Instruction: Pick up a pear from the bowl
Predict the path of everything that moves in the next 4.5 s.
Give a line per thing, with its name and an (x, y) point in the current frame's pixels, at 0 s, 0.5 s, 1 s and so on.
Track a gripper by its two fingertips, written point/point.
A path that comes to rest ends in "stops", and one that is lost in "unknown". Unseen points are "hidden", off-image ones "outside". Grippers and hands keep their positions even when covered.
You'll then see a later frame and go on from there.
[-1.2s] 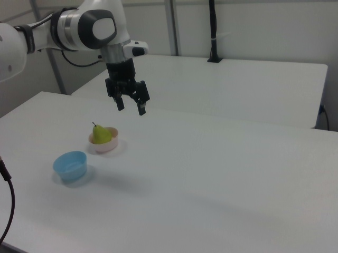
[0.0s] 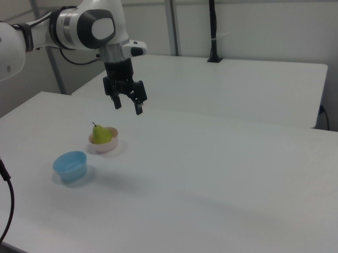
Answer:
green pear: (101, 135) (101, 135) (101, 135) (103, 135) (106, 136) (110, 124) (121, 114) (144, 127) (150, 136) (150, 145)
gripper: (140, 114)/(121, 109) (126, 110)/(106, 106) (106, 120)/(88, 116) (108, 132)/(92, 129) (112, 139)/(99, 138) (111, 128)/(99, 127) (129, 112)/(117, 110) (155, 125)/(142, 123) (155, 151)/(143, 149) (159, 144)/(140, 141)

